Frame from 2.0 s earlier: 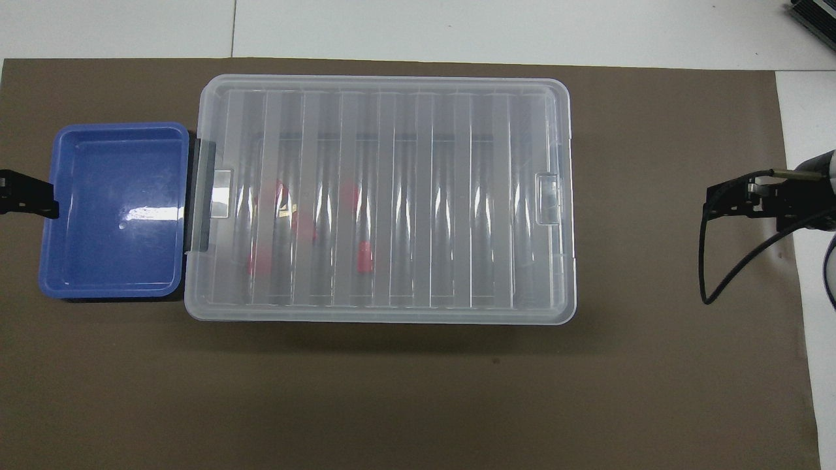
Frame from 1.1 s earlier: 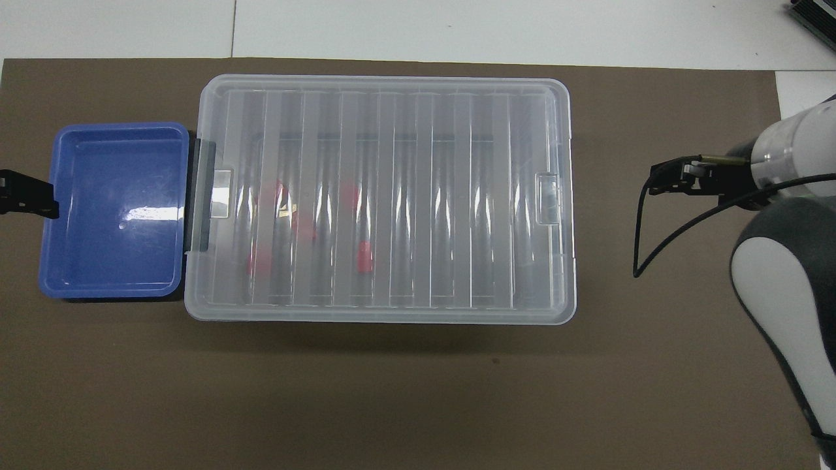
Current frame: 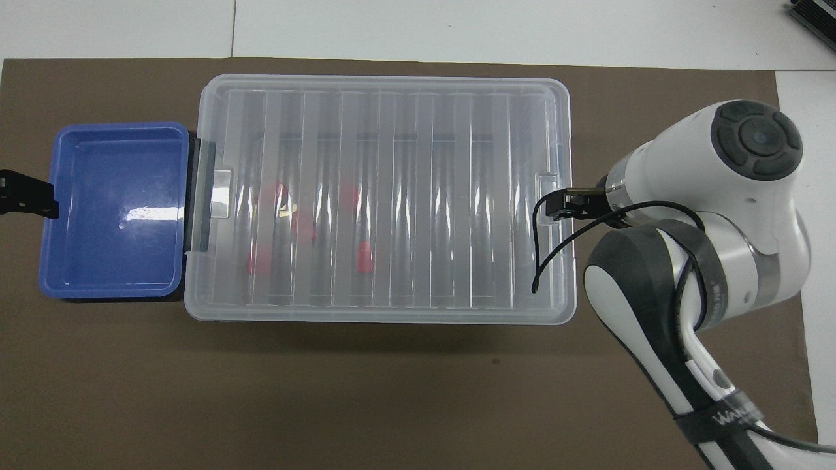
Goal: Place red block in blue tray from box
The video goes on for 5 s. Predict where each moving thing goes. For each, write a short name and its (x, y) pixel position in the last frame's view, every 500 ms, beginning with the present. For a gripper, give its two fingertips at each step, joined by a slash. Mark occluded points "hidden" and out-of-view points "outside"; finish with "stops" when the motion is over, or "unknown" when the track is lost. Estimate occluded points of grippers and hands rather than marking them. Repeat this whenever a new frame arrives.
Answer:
clear ribbed plastic lid: (383, 198) (383, 198) (383, 198) (383, 198) (399, 198) (442, 199) (482, 200) (508, 200) (520, 200) (526, 200) (535, 200)
robot's left gripper: (48, 209)/outside (48, 209)/outside (48, 209)/outside (48, 209)/outside (48, 209)/outside (48, 209)/outside (130, 193)/(55, 211) (272, 189)/(215, 221) (295, 193)/(247, 218) (314, 195)/(270, 215) (321, 214)/(279, 232)
robot's right gripper: (615, 218)/(559, 213) (622, 229)/(566, 227) (627, 233)/(571, 231) (620, 227)/(565, 224) (626, 233)/(571, 233) (674, 236)/(620, 239) (727, 232)/(675, 243) (735, 231)/(683, 243) (750, 231)/(698, 244) (755, 232)/(703, 244) (765, 233)/(712, 243)

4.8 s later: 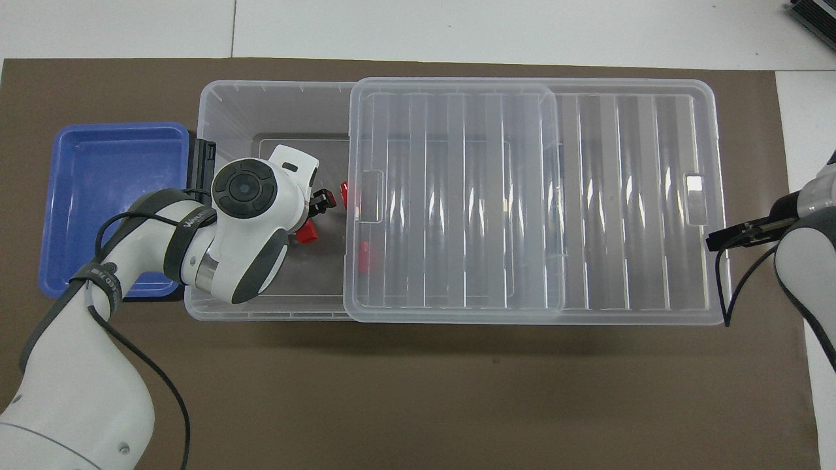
clear ribbed plastic lid: (536, 200) (534, 200) (533, 200) (533, 200) (533, 200) (533, 200) (533, 200) (533, 200) (533, 200) (533, 200) (509, 198)
red block: (304, 227) hidden (283, 226) (201, 209) (77, 193) (90, 194) (103, 203) (117, 207) stops
robot's left gripper: (317, 206)/(274, 224) (321, 224)/(287, 237) (295, 226)/(278, 233) (214, 206)/(193, 213) (87, 194)/(65, 195) (101, 201)/(81, 200) (108, 211)/(90, 208) (123, 215)/(106, 212) (127, 218)/(110, 215) (133, 219)/(87, 213) (97, 196)/(41, 196)
robot's right gripper: (765, 234)/(712, 244) (765, 225)/(708, 233) (746, 224)/(682, 219) (785, 213)/(712, 202) (789, 213)/(716, 200) (791, 215)/(720, 202) (768, 203)/(751, 198) (765, 200)/(765, 200) (749, 202)/(748, 202) (733, 210)/(733, 210) (699, 209)/(698, 208)

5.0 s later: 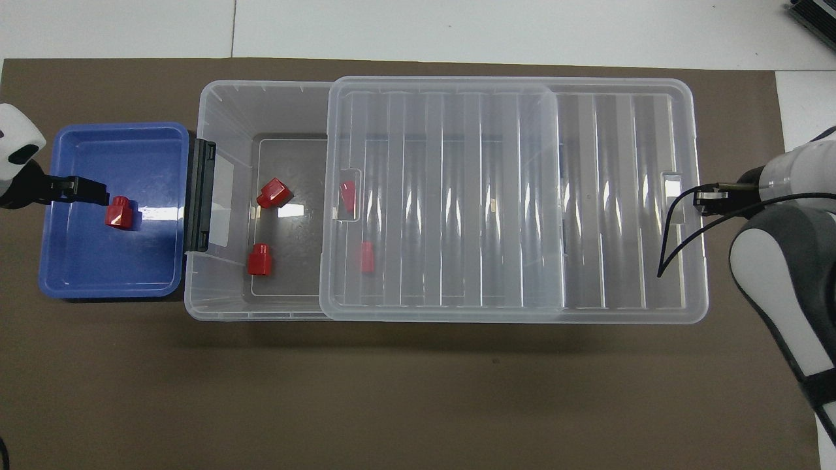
clear ribbed plastic lid: (512, 198) (463, 198) (416, 198) (402, 198) (391, 198) stops
robot's left gripper: (100, 198)/(45, 197) (66, 196)/(1, 199) (38, 203)/outside (43, 216)/outside (81, 205)/(6, 211) stops
robot's right gripper: (702, 209)/(701, 209) (653, 210)/(653, 210) (605, 221)/(605, 221) (590, 224)/(590, 224) (583, 226)/(583, 226) (626, 223)/(625, 223) (716, 224)/(674, 215) (806, 209)/(737, 191) (803, 226)/(732, 209) stops

